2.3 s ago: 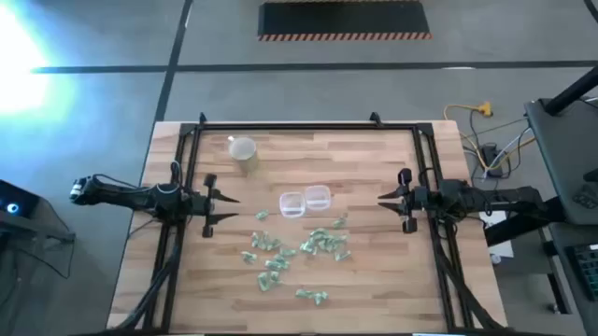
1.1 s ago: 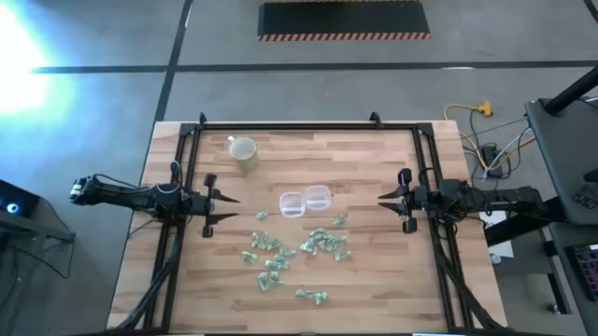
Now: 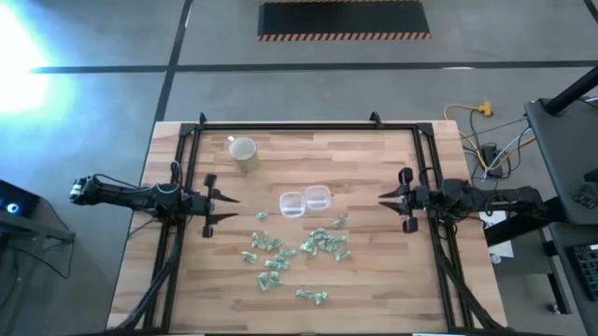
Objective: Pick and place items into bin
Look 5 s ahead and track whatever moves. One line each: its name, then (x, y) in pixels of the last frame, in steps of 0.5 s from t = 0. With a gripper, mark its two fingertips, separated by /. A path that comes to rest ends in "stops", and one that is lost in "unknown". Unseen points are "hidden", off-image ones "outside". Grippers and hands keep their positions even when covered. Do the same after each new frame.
green wrapped candy: (262, 215) (262, 215) (262, 215) (262, 215) (262, 215) (262, 215) (262, 215) (262, 215) (263, 216) (263, 212) (275, 203)
robot's left gripper: (239, 204)/(239, 214) (239, 204)/(239, 214) (239, 200)/(239, 209) (238, 196)/(238, 206) (243, 193)/(244, 203) (252, 197)/(253, 205) (258, 205)/(260, 214) (261, 209)/(262, 217) (261, 212)/(262, 217) (264, 212)/(264, 212) (271, 200)/(271, 200)
robot's right gripper: (379, 202)/(379, 198) (388, 193)/(387, 189) (390, 192)/(390, 187) (389, 192)/(389, 188) (387, 194)/(386, 190) (384, 196)/(383, 192) (380, 198)/(380, 194) stops

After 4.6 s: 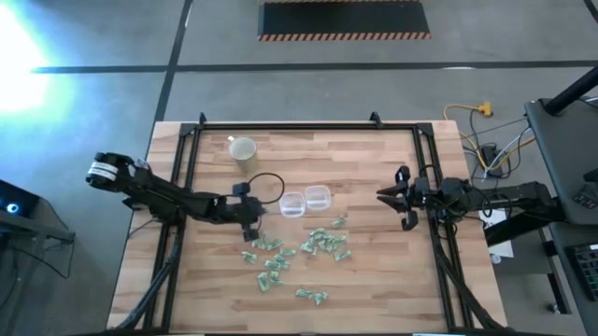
green wrapped candy: (263, 212) (278, 201) (286, 206) (292, 211) stops
robot's left gripper: (266, 209)/(266, 209) (275, 201)/(275, 201) (286, 204)/(286, 204) (287, 200)/(288, 207) (276, 198)/(277, 208) (264, 203)/(264, 213) (259, 205)/(260, 215) stops
robot's right gripper: (377, 197)/(376, 193) (377, 194)/(377, 190) (377, 194)/(376, 190) (376, 195)/(376, 191) (363, 211)/(363, 208) (349, 217)/(349, 214) (340, 220)/(340, 215) (340, 224)/(341, 216) stops

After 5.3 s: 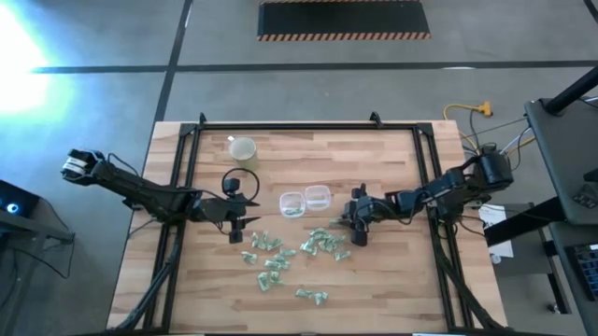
green wrapped candy: (336, 222) (339, 217) (338, 199) (320, 198) stops
robot's left gripper: (259, 205)/(260, 216) (259, 205)/(260, 216) (259, 205)/(260, 216) (259, 205)/(259, 216) (258, 205)/(259, 216) (254, 222)/(253, 232) (253, 233)/(251, 243) (256, 233)/(254, 242) stops
robot's right gripper: (340, 224)/(340, 221) (340, 221)/(340, 221) (342, 197)/(342, 197) (323, 197)/(323, 197) (323, 194)/(323, 193) (323, 201)/(324, 192) (325, 211)/(326, 204) stops

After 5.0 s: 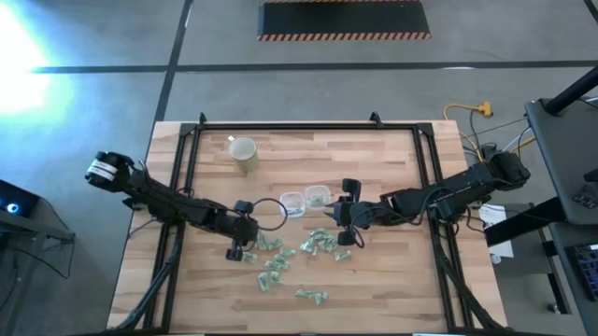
green wrapped candy: (258, 239) (258, 237) (259, 231) (269, 215) (284, 207) (292, 205) stops
robot's left gripper: (256, 236)/(256, 238) (255, 234)/(255, 237) (256, 230)/(256, 230) (271, 209)/(271, 209) (285, 202)/(285, 202) (292, 200)/(292, 201) (287, 199)/(288, 204) (267, 207)/(267, 213) stops
robot's right gripper: (325, 212)/(326, 207) (325, 212)/(326, 208) (325, 212)/(326, 208) (325, 211)/(325, 208) (325, 211)/(325, 207) (325, 211)/(326, 208) (328, 219)/(329, 215) (336, 238)/(336, 234) (337, 243)/(337, 239) (337, 241)/(337, 238) (337, 241)/(337, 234)

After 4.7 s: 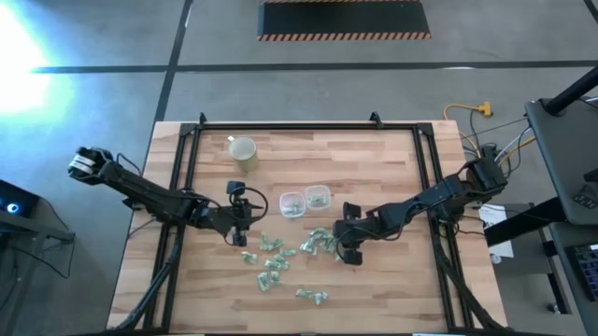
green wrapped candy: (338, 239) (337, 238) (337, 237) (337, 236) (337, 235) (333, 226) (325, 212) (318, 200) stops
robot's left gripper: (263, 208)/(263, 214) (263, 208)/(263, 214) (262, 208)/(263, 214) (262, 208)/(263, 214) (262, 208)/(263, 214) (262, 208)/(263, 214) (263, 208)/(263, 214) (262, 208)/(263, 214) (262, 208)/(263, 214) (262, 214)/(261, 220) (251, 245)/(250, 251)
robot's right gripper: (337, 241)/(337, 236) (337, 241)/(337, 234) (338, 240)/(338, 235) (339, 238)/(339, 234) (340, 237)/(340, 235) (339, 235)/(339, 235) (329, 211)/(329, 211) (318, 196)/(318, 196) (318, 197)/(319, 195) (318, 201)/(319, 193) (321, 214)/(322, 205)

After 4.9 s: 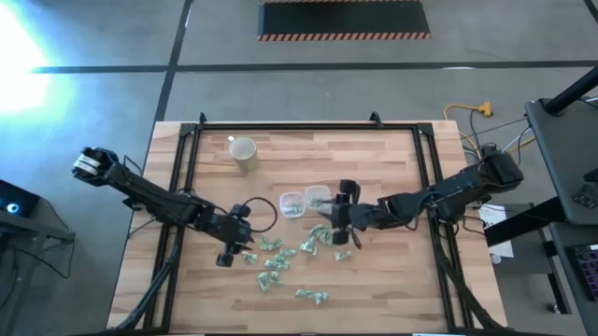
green wrapped candy: (249, 257) (249, 257) (249, 257) (253, 253) (258, 246) (269, 229) (285, 207) (292, 203) stops
robot's left gripper: (253, 243)/(251, 249) (249, 252)/(247, 258) (250, 256)/(248, 262) (249, 256)/(249, 259) (254, 252)/(254, 252) (274, 227)/(274, 228) (285, 203)/(285, 204) (292, 201)/(292, 201) (292, 199)/(292, 203) (289, 203)/(289, 210) (267, 219)/(266, 226)
robot's right gripper: (320, 212)/(321, 203) (323, 217)/(324, 210) (323, 217)/(324, 210) (323, 217)/(324, 211) (323, 216)/(324, 211) (323, 216)/(324, 211) (323, 216)/(324, 212) (323, 216)/(324, 212) (323, 216)/(324, 212) (328, 227)/(328, 224) (336, 251)/(335, 247)

